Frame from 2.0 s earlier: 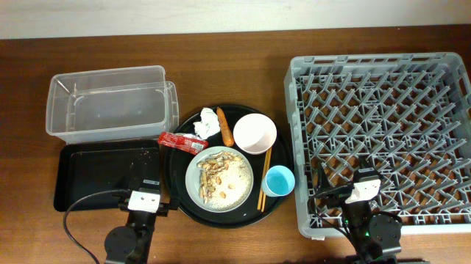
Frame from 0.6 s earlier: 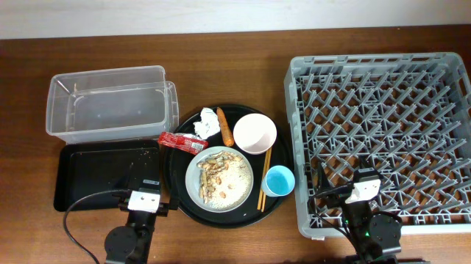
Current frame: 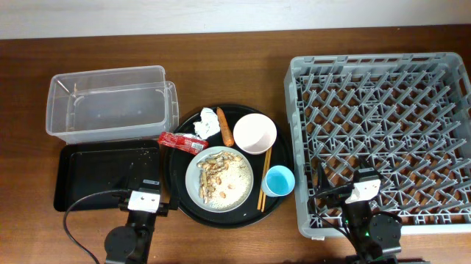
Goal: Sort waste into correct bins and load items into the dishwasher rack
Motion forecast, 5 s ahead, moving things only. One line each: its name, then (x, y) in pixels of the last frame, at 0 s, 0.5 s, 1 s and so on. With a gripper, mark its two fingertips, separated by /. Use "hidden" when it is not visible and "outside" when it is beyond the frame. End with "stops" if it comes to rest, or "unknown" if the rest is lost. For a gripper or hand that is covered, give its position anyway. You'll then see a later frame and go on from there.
robot's left gripper: (133, 165)/(173, 171) (133, 165)/(173, 171) (133, 165)/(173, 171) (133, 164)/(173, 170) (130, 155)/(175, 164) (127, 154)/(174, 163) (124, 153)/(172, 163) (128, 128)/(174, 142) (171, 110)/(205, 128) (199, 123)/(229, 143) (257, 149)/(283, 176)
robot's right gripper: (317, 165)/(354, 158) (317, 165)/(354, 158) (317, 165)/(354, 158) (317, 165)/(354, 158) (308, 167)/(344, 153) (310, 165)/(347, 150) (310, 151)/(348, 137) (306, 139)/(342, 129) (290, 143)/(320, 135) (319, 136)/(356, 145) (344, 133)/(377, 152)

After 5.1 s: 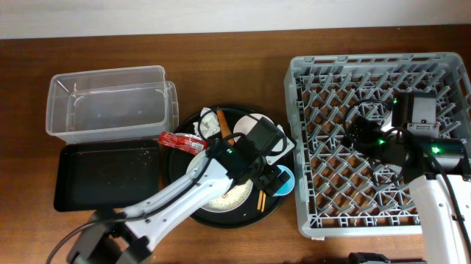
blue cup: (278, 181) (277, 173) (263, 145) (241, 105) (248, 109) (306, 129) (351, 157) (355, 166) stops
robot's left gripper: (258, 152)/(283, 179) (264, 172)/(264, 172) (236, 109)/(236, 109) (228, 98)/(228, 98) (235, 102)/(235, 102) (218, 95)/(231, 101) (190, 97)/(213, 100) (186, 102)/(211, 104) (183, 102)/(209, 106) (176, 106)/(212, 120) (142, 111)/(186, 114)
robot's right gripper: (342, 134)/(375, 153) (337, 137)/(370, 155) (312, 130)/(341, 138) (279, 120)/(285, 97) (247, 131)/(253, 109) (269, 125)/(281, 117) (376, 156)/(401, 171) (367, 158)/(390, 171) (354, 151)/(357, 153) (314, 113)/(330, 116) (270, 138)/(289, 139)

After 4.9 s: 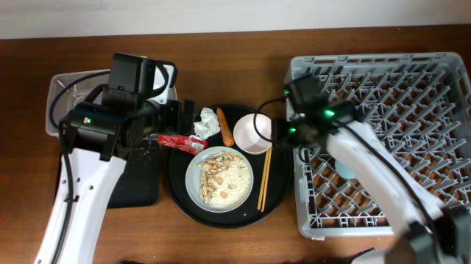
pale pink bowl: (255, 133) (254, 135) (251, 139) (246, 146) (247, 148) (252, 147) (252, 147) (252, 147) (253, 141) (255, 136) (256, 137)
robot's left gripper: (149, 109)/(192, 114) (86, 123)/(137, 116) stops
robot's right gripper: (271, 138)/(291, 138) (271, 138)/(277, 138) (278, 140)/(278, 140) (365, 101)/(365, 101) (284, 119)/(289, 119) (231, 160)/(252, 143) (230, 168)/(248, 142) (236, 166)/(251, 141) (249, 152)/(265, 128) (253, 164)/(272, 141) (239, 137)/(273, 135)

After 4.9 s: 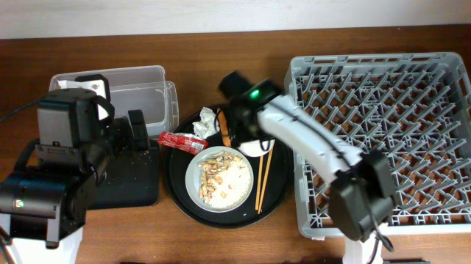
pale pink bowl: (256, 137) (255, 137) (254, 136) (253, 135) (246, 125) (241, 114) (241, 114) (241, 114) (241, 114) (241, 114) (229, 114)
orange carrot: (224, 128) (224, 128) (224, 128) (224, 128) (222, 128) (222, 128) (222, 128) (222, 128) (222, 128) (222, 128) (213, 132)
crumpled white napkin: (207, 123) (207, 123) (207, 123) (206, 123) (205, 124) (205, 124) (205, 124) (205, 124) (205, 124) (205, 124) (197, 130)
robot's right gripper: (239, 140)/(273, 134) (234, 150)/(266, 156) (236, 158)/(265, 167) (232, 147)/(260, 156) (230, 136)/(258, 141) (225, 126)/(252, 126) (241, 109)/(262, 111) (249, 97)/(273, 99) (240, 102)/(265, 101) (237, 105)/(260, 104) (227, 109)/(239, 106)

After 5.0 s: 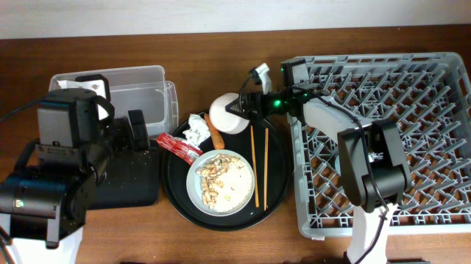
pale pink bowl: (229, 114) (226, 119) (226, 120) (225, 120) (222, 120) (226, 118) (294, 105) (366, 93) (402, 88) (395, 91) (393, 92)
robot's right gripper: (227, 109)/(239, 106) (218, 125)/(234, 120) (223, 142)/(249, 131) (234, 119)/(261, 122) (233, 127)/(248, 133) (244, 122)/(244, 122) (354, 79)/(354, 79) (420, 88)/(420, 88) (404, 91)/(404, 91) (403, 91)/(403, 91) (384, 91)/(384, 91)

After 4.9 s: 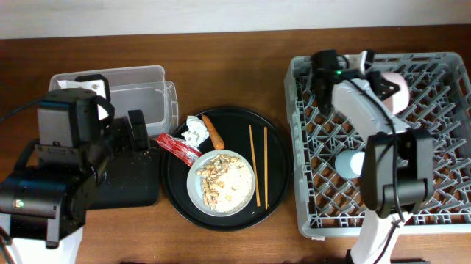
pale pink bowl: (393, 92) hidden hidden (335, 94) (340, 96) (341, 96) (341, 101) stops
robot's right gripper: (393, 91)/(393, 91) (352, 106)/(374, 90) (323, 85)/(364, 82) (309, 89)/(318, 89) (336, 91)/(341, 92) (342, 104)/(342, 104) (336, 96)/(336, 96) (333, 112)/(333, 112) (263, 121)/(280, 117) (260, 163)/(272, 160) (264, 162)/(270, 162)

